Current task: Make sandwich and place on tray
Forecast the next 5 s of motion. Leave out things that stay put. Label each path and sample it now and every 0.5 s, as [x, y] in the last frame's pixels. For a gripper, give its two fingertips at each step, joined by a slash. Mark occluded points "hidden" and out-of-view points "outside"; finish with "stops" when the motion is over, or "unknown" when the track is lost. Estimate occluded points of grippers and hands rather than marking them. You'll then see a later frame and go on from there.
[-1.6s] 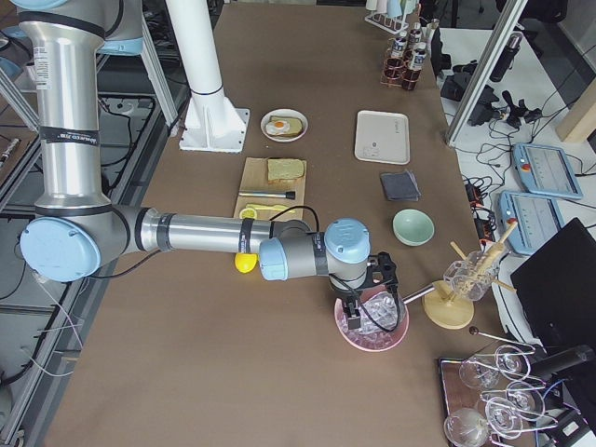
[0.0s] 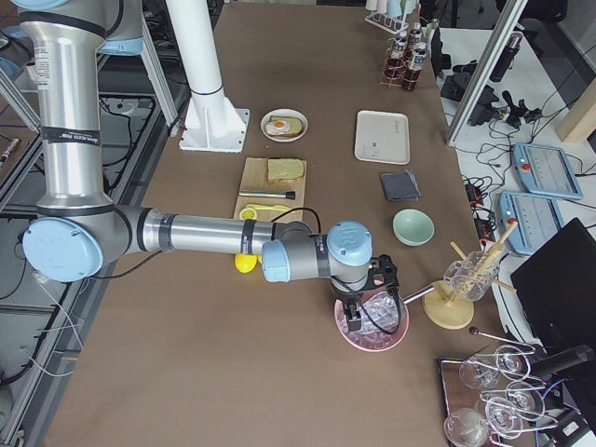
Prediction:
left gripper: [354, 331]/[354, 326] [354, 331]/[354, 326] [354, 331]/[354, 327] [354, 332]/[354, 327] [354, 332]/[354, 327] [355, 330]/[355, 325] [356, 328]/[356, 324] [362, 303]/[362, 299] [371, 252]/[371, 248] [365, 226]/[364, 222] [355, 205]/[355, 202]

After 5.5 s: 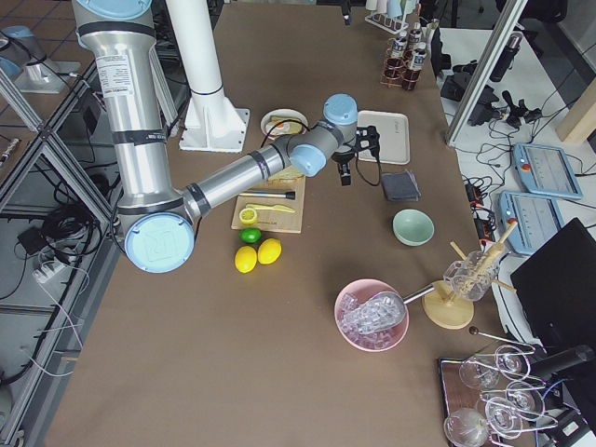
plain bread slice: [285, 170] [285, 170] [285, 170] [285, 170] [285, 170] [285, 170] [285, 165] [284, 151] [284, 138] [283, 131] [283, 126]
left gripper: [346, 185]/[346, 182] [319, 176]/[318, 172] [293, 169]/[293, 165] [285, 180]/[285, 171] [283, 180]/[283, 172] [282, 180]/[282, 173] [281, 174]/[281, 168] [279, 159]/[279, 153] [277, 144]/[277, 138] [276, 137]/[276, 132] [275, 133]/[275, 126]
right gripper: [347, 25]/[347, 22] [344, 31]/[344, 28] [341, 36]/[341, 34] stops

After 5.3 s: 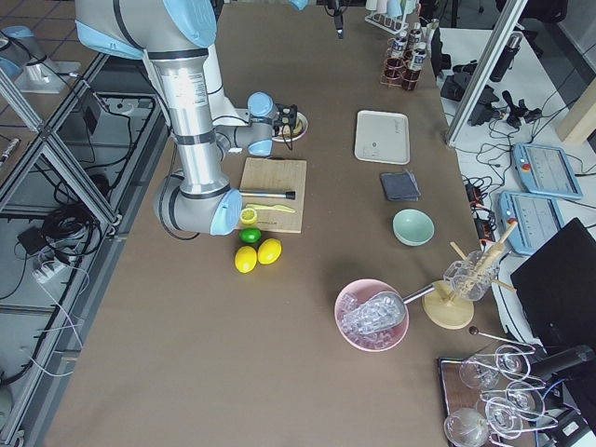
left gripper: [275, 129]/[275, 123] [276, 129]/[276, 121] [278, 129]/[278, 119] [288, 139]/[288, 128] [308, 157]/[308, 148] [308, 167]/[308, 158] [306, 173]/[306, 164] stops
right gripper: [341, 39]/[341, 36] [341, 43]/[341, 40] [342, 47]/[342, 44] [335, 60]/[335, 57] [320, 82]/[320, 79] [305, 95]/[303, 95] [293, 104]/[291, 107] [289, 108]/[287, 111] [287, 111]/[285, 114] [287, 113]/[286, 114] [290, 108]/[289, 110]

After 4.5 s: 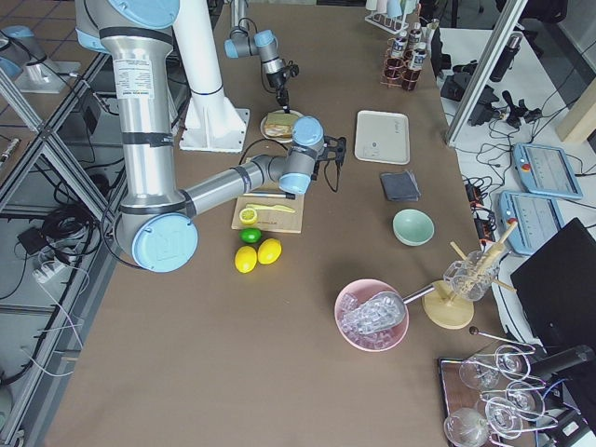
plain bread slice: [282, 120] [284, 116] [307, 114] [337, 113] [365, 114] [386, 124] [387, 126] stops
white round plate: [284, 125] [286, 121] [309, 119] [339, 118] [367, 119] [389, 127] stops
bread slice with fried egg: [284, 126] [286, 123] [309, 121] [339, 119] [367, 120] [389, 129] stops
left gripper: [306, 174]/[306, 166] [306, 174]/[306, 166] [305, 177]/[305, 168] [304, 180]/[304, 172] [303, 183]/[303, 174] [303, 183]/[303, 174] [304, 184]/[304, 175] [306, 185]/[306, 176] [311, 189]/[311, 181] [321, 197]/[321, 190] [331, 205]/[331, 199]
right gripper: [287, 113]/[286, 115] [290, 107]/[289, 109] [308, 106]/[307, 108] [331, 106]/[329, 108] [353, 108]/[351, 110] [374, 116]/[372, 118] [377, 116]/[374, 118] [380, 115]/[376, 118] [375, 107]/[371, 110] [362, 90]/[360, 94] [350, 74]/[348, 77]

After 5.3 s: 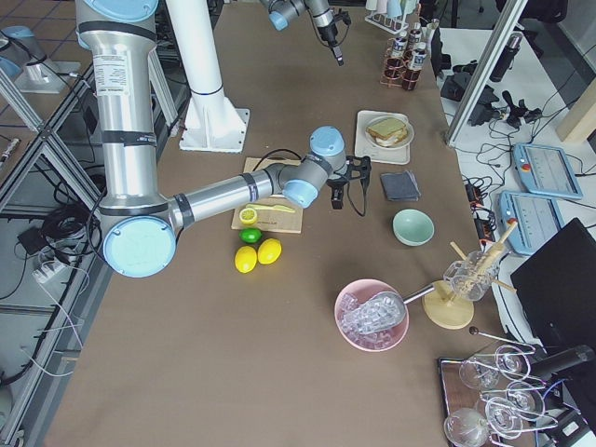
left gripper: [338, 210]/[337, 205] [342, 252]/[341, 247] [346, 295]/[346, 290] [337, 309]/[337, 304] [326, 316]/[326, 311] [319, 320]/[319, 314] [319, 315]/[319, 310] [319, 312]/[319, 307] stops

